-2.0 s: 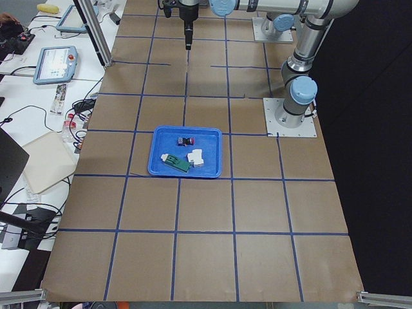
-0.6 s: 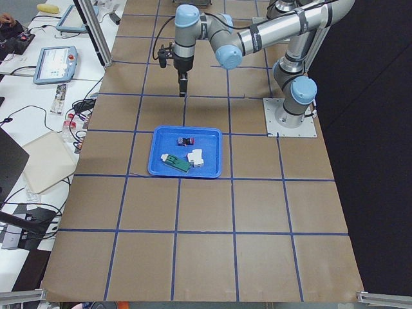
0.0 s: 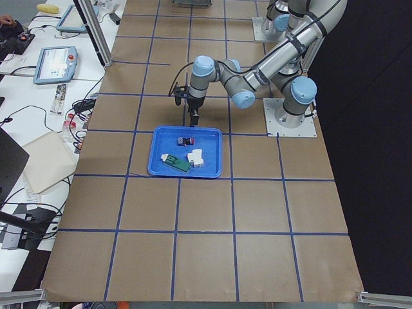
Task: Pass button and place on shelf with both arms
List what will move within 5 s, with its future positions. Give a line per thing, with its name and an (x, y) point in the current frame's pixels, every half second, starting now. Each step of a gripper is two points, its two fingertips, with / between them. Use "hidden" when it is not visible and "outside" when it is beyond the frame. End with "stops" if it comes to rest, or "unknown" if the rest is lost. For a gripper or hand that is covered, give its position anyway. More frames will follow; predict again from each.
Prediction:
black push button with red cap: (186, 141) (186, 141) (186, 141) (186, 141) (186, 141) (184, 140) (179, 136) (173, 132) (169, 122) (168, 105) (172, 84)
robot's left gripper: (192, 127)/(190, 113) (189, 140)/(188, 126) (189, 146)/(188, 132) (193, 148)/(192, 134) (192, 149)/(191, 136) (191, 147)/(191, 138) (191, 146)/(190, 140) (183, 142)/(183, 136) (167, 125)/(169, 119) (167, 112)/(172, 108) (168, 96)/(175, 94)

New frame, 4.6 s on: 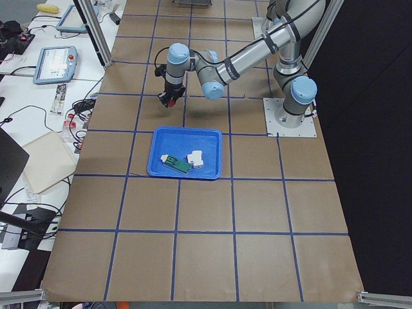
black push button with red cap: (168, 100) (173, 77) (178, 54) (182, 33) (185, 26) (188, 20) stops
robot's left gripper: (167, 108)/(174, 105) (169, 90)/(176, 88) (177, 62)/(184, 61) (185, 35)/(192, 34) (189, 26)/(196, 25) stops
robot's right gripper: outside outside outside (196, 1)/outside (197, 6)/(182, 3) (200, 10)/(185, 9) (201, 10)/(185, 10) (198, 13)/(182, 12) (194, 18)/(178, 17) (193, 19)/(180, 19) (193, 18)/(184, 18)

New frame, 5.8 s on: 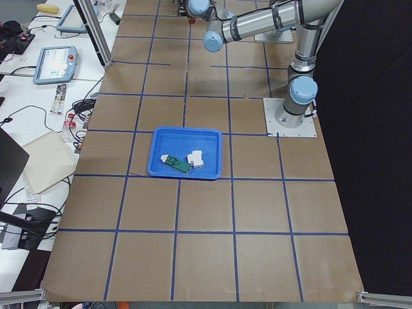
robot's left gripper: (183, 17)/(200, 16) (174, 29)/(190, 26) (167, 52)/(182, 47) (162, 48)/(177, 41) (171, 60)/(179, 48) (174, 71)/(174, 56) (174, 68)/(173, 53) (178, 53)/(177, 39) (183, 49)/(182, 36) (184, 46)/(184, 33) (186, 47)/(185, 34)
robot's right gripper: (193, 18)/(185, 17) (190, 12)/(183, 11) outside outside outside outside outside outside outside outside outside

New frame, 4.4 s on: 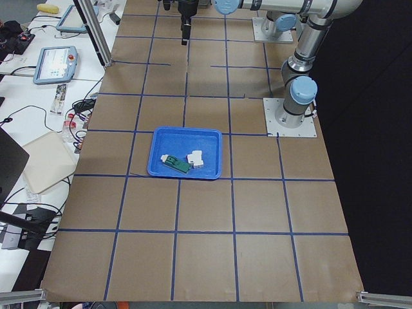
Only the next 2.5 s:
robot's left gripper: (184, 46)/(183, 33) (185, 46)/(184, 33) (188, 47)/(187, 33) (188, 46)/(187, 32) (192, 49)/(191, 35) (193, 50)/(192, 36)

